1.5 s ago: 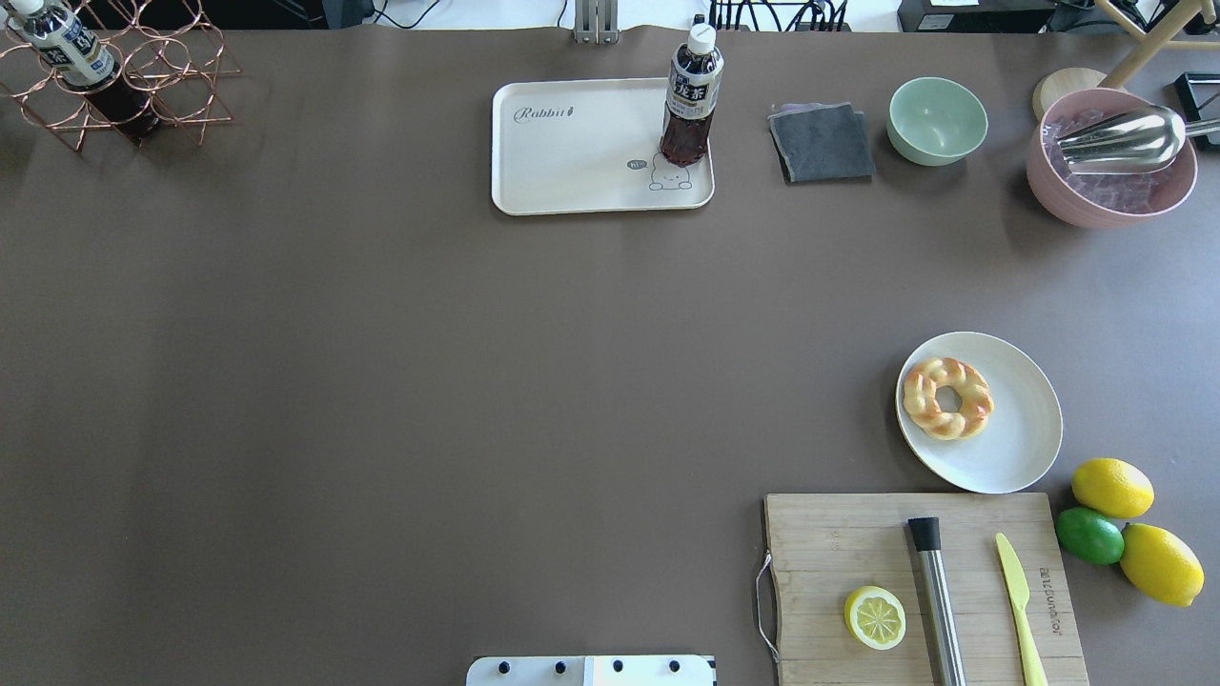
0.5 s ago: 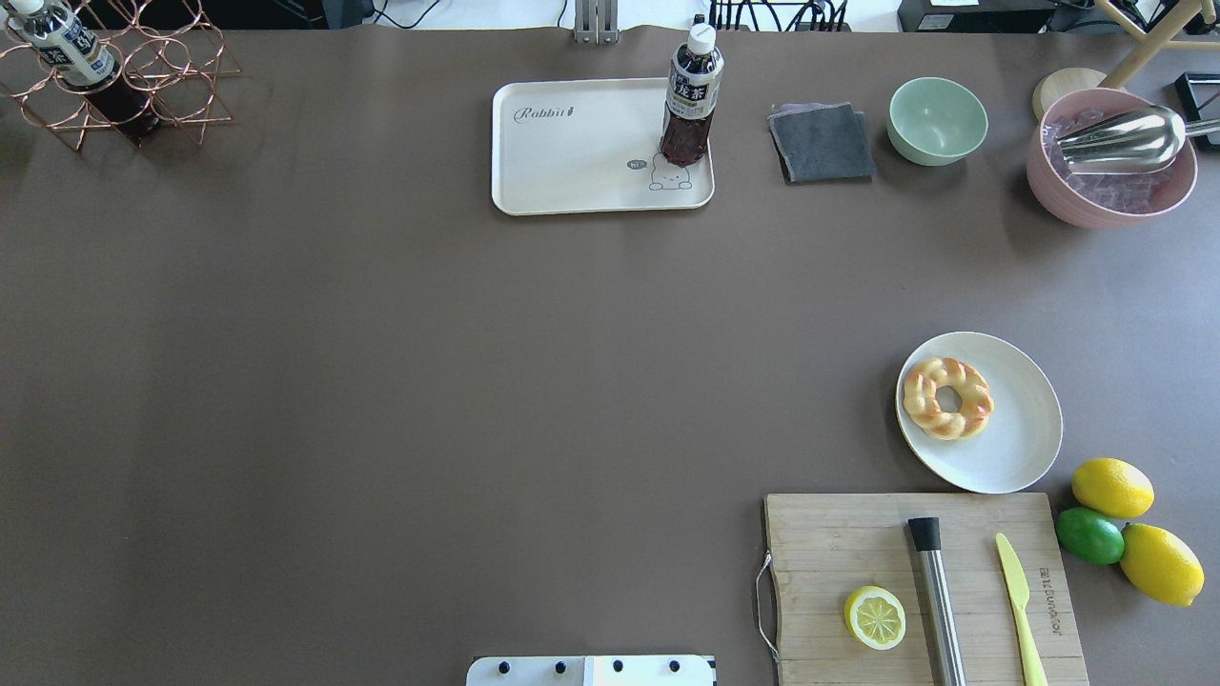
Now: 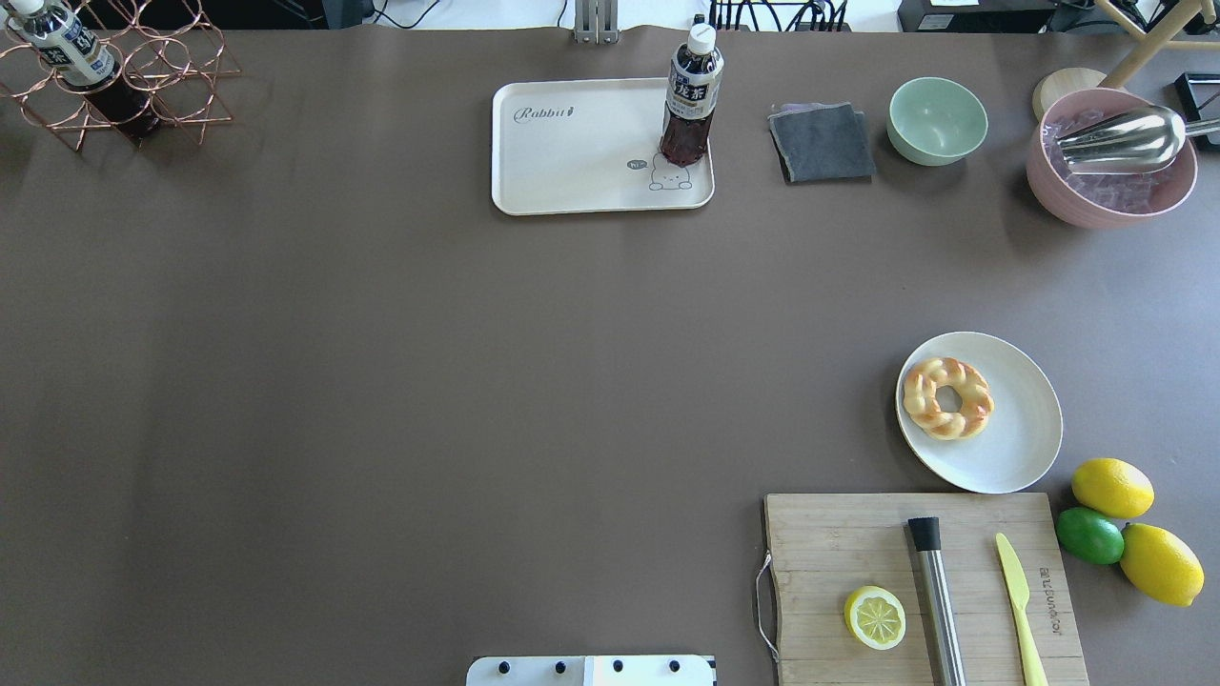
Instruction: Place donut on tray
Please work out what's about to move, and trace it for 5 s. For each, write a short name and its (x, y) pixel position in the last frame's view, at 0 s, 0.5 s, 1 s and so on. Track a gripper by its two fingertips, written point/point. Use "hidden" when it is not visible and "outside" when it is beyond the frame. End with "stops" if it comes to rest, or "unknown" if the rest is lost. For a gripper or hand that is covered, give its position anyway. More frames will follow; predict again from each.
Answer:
white round plate: (978, 412) (978, 412) (978, 412) (978, 412) (978, 412) (978, 412) (978, 412) (970, 402) (876, 349) (761, 284) (617, 263)
golden twisted donut: (947, 398) (947, 398) (947, 398) (947, 398) (947, 398) (947, 398) (947, 398) (940, 389) (848, 335) (737, 271) hidden
robot's right gripper: outside outside outside (1121, 264)/(1192, 262) (1060, 348)/(1125, 351) (1025, 388)/(1087, 392) (1022, 397)/(1066, 400) (1037, 399)/(1040, 399) (989, 375)/(992, 375) (850, 293)/(853, 294) (659, 261)/(662, 262)

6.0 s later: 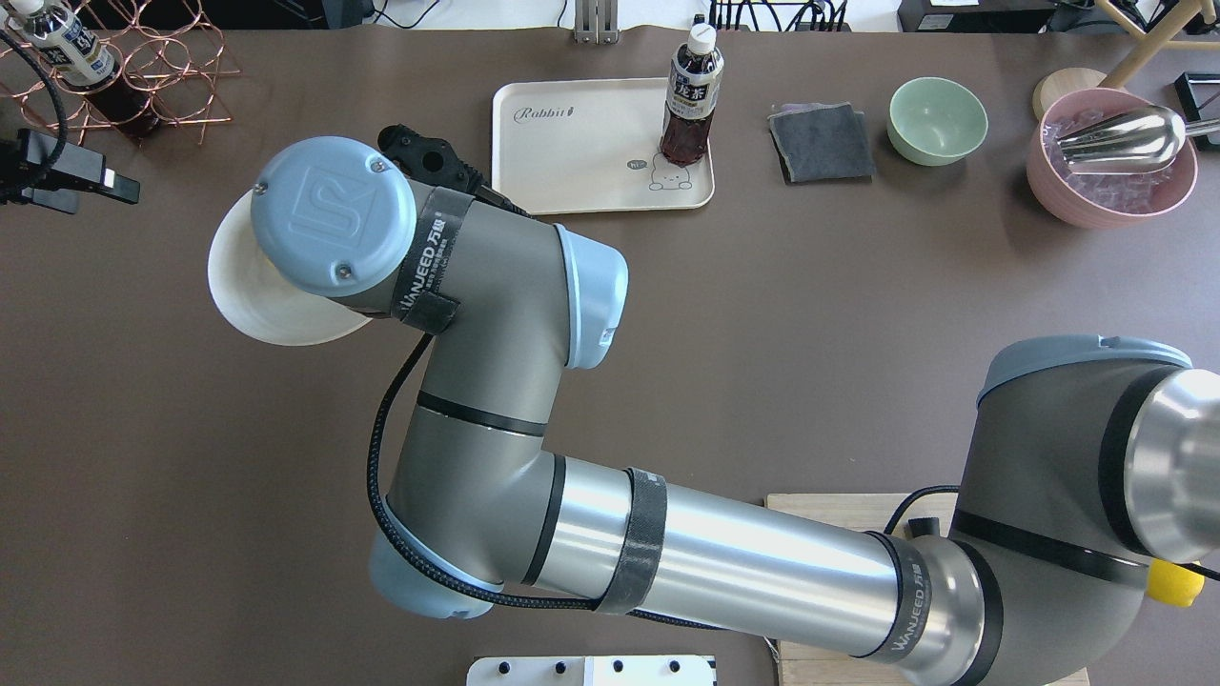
white round plate: (299, 263) (278, 267) (259, 270) (259, 267) (260, 264) (264, 257) (291, 230) (388, 154) (483, 122) (547, 113) (574, 130)
golden twisted donut: hidden hidden hidden hidden hidden hidden (291, 212) (374, 145) (465, 115) (526, 109) (553, 129)
robot's left gripper: (69, 198)/(128, 190) (134, 234)/(188, 228) (159, 242)/(194, 238) (167, 244)/(191, 242) (180, 244)/(181, 244) (180, 243)/(181, 243) (201, 225)/(203, 225) (311, 187)/(312, 185) (438, 162)/(440, 161) (497, 136)/(498, 134) (522, 155)/(524, 154)
robot's right gripper: (396, 289)/(400, 291) (359, 296)/(363, 298) (355, 295)/(359, 296) (355, 292)/(359, 294) (357, 284)/(360, 286) (351, 258)/(384, 275) (382, 207)/(464, 251) (607, 178)/(684, 202) (817, 160)/(891, 167) (1017, 181)/(1089, 178) (1121, 200)/(1193, 192)

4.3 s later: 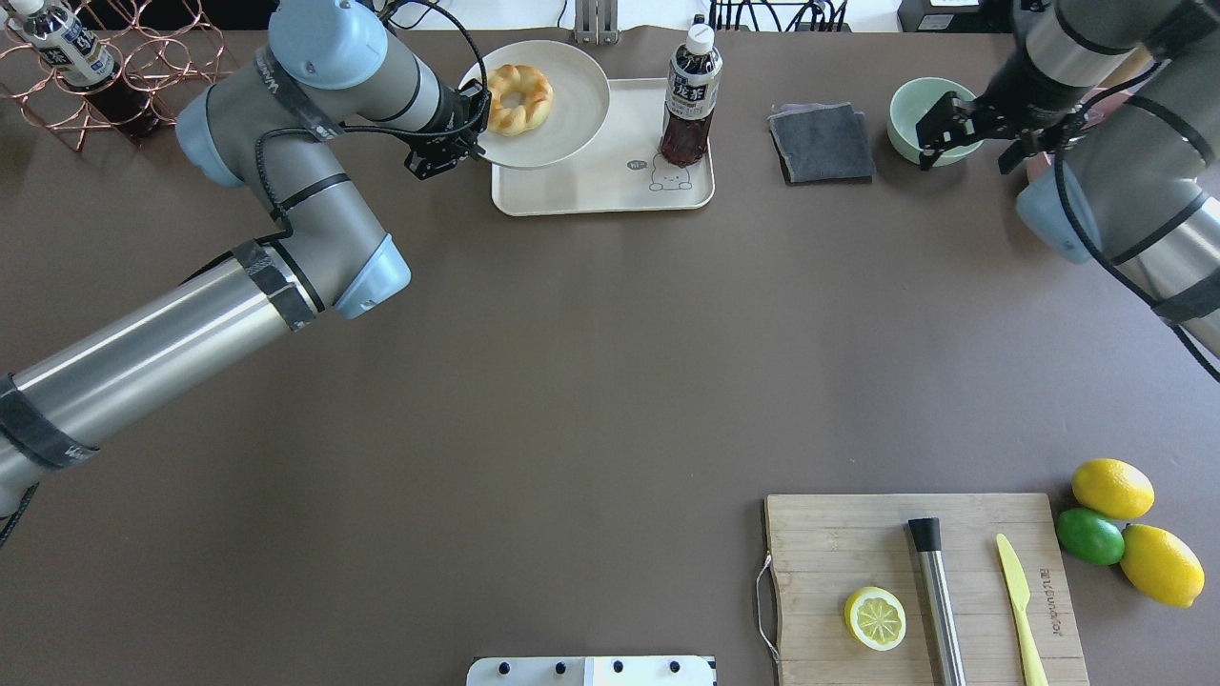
white round plate: (534, 105) (561, 122) (585, 137) stops
golden twisted donut: (513, 99) (540, 119) (564, 137) stops
robot's left gripper: (477, 146)/(478, 144) (510, 143)/(511, 141) (510, 179)/(532, 163) (389, 222)/(448, 193) (145, 235)/(211, 223) outside outside outside outside outside outside
robot's right gripper: (931, 166)/(1004, 168) (1092, 195)/(1163, 188) (1132, 204)/(1204, 196) (1144, 216)/(1216, 208) (1212, 227)/outside outside outside outside stops

